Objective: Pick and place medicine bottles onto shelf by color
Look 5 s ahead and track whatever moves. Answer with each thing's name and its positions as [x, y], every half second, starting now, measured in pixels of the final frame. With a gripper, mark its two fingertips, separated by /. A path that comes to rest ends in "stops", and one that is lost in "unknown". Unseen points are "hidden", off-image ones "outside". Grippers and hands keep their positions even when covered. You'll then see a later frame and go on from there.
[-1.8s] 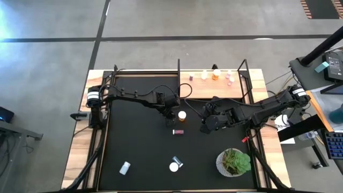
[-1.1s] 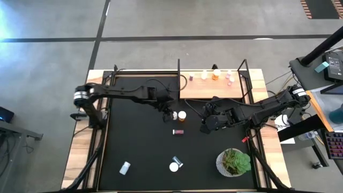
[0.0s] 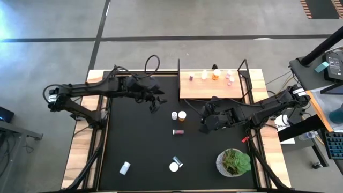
robot's left gripper: [164, 94]/[166, 101] [156, 92]/[158, 99] [150, 97]/[152, 105] [152, 100]/[154, 106] stops
robot's right gripper: [197, 115]/[200, 108] [186, 114]/[189, 108] [191, 108]/[195, 105] [190, 108]/[195, 104] [191, 118]/[193, 110] [185, 112]/[188, 104] [186, 105]/[191, 100] [184, 113]/[189, 104] [187, 116]/[191, 106] [183, 118]/[186, 107] [180, 120]/[183, 110]

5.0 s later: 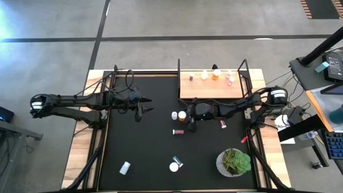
orange pill bottle with white cap: [182, 116] [183, 115] [184, 114] [198, 99] [212, 85] hidden hidden hidden hidden hidden hidden
robot's right gripper: [180, 120]/[183, 110] [180, 120]/[181, 111] [180, 117]/[182, 111] [195, 97]/[198, 91] [211, 86]/[217, 84] [215, 83]/[221, 82] stops

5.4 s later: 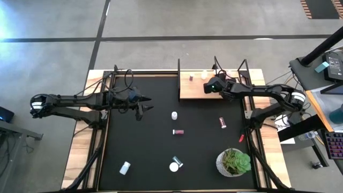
small white bottle: [174, 116] [174, 116] [174, 116] [174, 116] [174, 116] [174, 116] [175, 115] [187, 106] [200, 96] [206, 89] [205, 86]
robot's right gripper: [211, 82]/[220, 80] [209, 79]/[219, 77] [190, 97]/[194, 89] [173, 112]/[176, 103] [172, 119]/[175, 110] [174, 118]/[176, 110] [175, 115]/[176, 111] [174, 112]/[176, 108] [195, 99]/[198, 96] [203, 91]/[207, 89] [203, 85]/[207, 85]

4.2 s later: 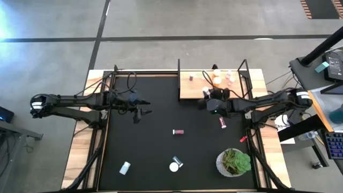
small white bottle: [206, 91] [206, 88] [205, 84] stops
robot's right gripper: [204, 91]/[208, 90] [204, 88]/[208, 88] [203, 84]/[207, 84] [203, 83]/[208, 83] [203, 83]/[208, 83] [203, 83]/[208, 82] [203, 83]/[207, 82] [202, 82]/[208, 82] [201, 81]/[208, 81] [193, 94]/[199, 90] [188, 113]/[193, 108]

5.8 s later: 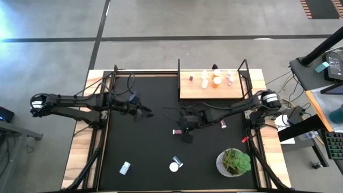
maroon bottle with white cap: [178, 132] hidden hidden hidden hidden [174, 86] [172, 85] [169, 88] [169, 88] [170, 89] [170, 103]
robot's left gripper: [151, 112]/[153, 116] [156, 115]/[155, 118] [155, 113]/[152, 117] [161, 116]/[159, 120] [164, 99]/[165, 106] [168, 89]/[170, 96] [167, 85]/[170, 91] [168, 83]/[170, 90] [169, 86]/[170, 89] [170, 87]/[171, 89] [172, 93]/[173, 96]
robot's right gripper: [181, 129]/[183, 121] [179, 136]/[180, 128] [179, 135]/[179, 131] [176, 129]/[177, 125] [180, 104]/[181, 100] [173, 87]/[175, 84] [172, 87]/[174, 83] [169, 90]/[171, 87] [169, 90]/[170, 86] [170, 91]/[171, 87] [182, 97]/[185, 90]

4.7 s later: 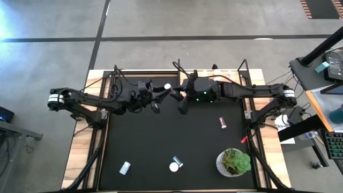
maroon bottle with white cap: [170, 89] [170, 112] [168, 125] [166, 128] [166, 129] [166, 129] [166, 130] [173, 127] [186, 110] hidden hidden
robot's left gripper: [170, 87]/[171, 90] [174, 108]/[174, 111] [171, 123]/[169, 126] [169, 127]/[167, 130] [169, 127]/[167, 129] [169, 127]/[167, 130] [169, 127]/[167, 129] [171, 123]/[168, 128] [173, 117]/[171, 122] [173, 116]/[172, 121] [171, 110]/[169, 114]
robot's right gripper: [172, 93]/[175, 88] [185, 107]/[186, 99] [175, 122]/[172, 115] [171, 128]/[167, 120] [170, 130]/[165, 123] [169, 131]/[165, 125] [169, 130]/[166, 126] [173, 130]/[170, 126] [189, 108]/[188, 104] [193, 88]/[195, 85] [193, 84]/[196, 81]

